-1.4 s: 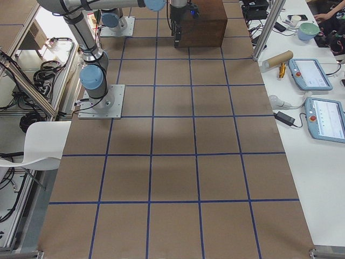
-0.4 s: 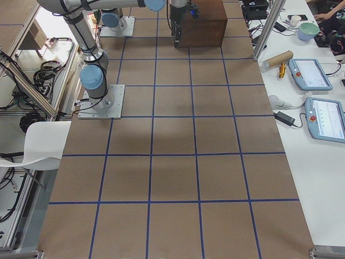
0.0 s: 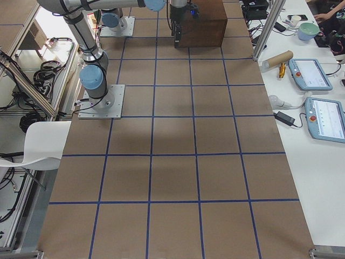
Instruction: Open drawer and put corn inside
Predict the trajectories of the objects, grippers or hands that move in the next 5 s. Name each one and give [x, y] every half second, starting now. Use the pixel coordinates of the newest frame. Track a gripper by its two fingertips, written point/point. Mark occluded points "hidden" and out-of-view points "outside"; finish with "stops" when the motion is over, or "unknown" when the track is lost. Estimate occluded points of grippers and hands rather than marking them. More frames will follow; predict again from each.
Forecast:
robot's left gripper: outside outside outside outside outside outside outside/[192, 1] [192, 4]/[193, 4] [192, 6]/[193, 7] stops

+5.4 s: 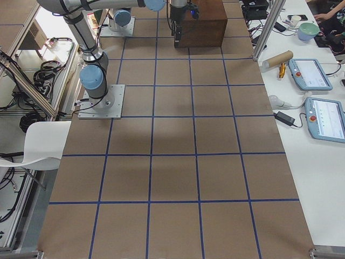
robot's left gripper: [191, 8]/[193, 9] [190, 7]/[192, 8] [190, 5]/[191, 6] [189, 2]/[191, 3] [188, 1]/[190, 2] outside/[190, 1] outside outside outside outside outside/[186, 1]

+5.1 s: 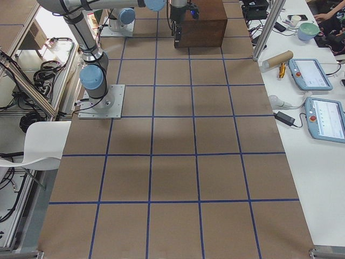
robot's left gripper: outside/[185, 2] [186, 1]/[185, 5] [185, 3]/[185, 7] [185, 3]/[185, 8] [185, 6]/[185, 6] [185, 6]/[185, 6] [186, 2]/[186, 3] outside outside outside outside

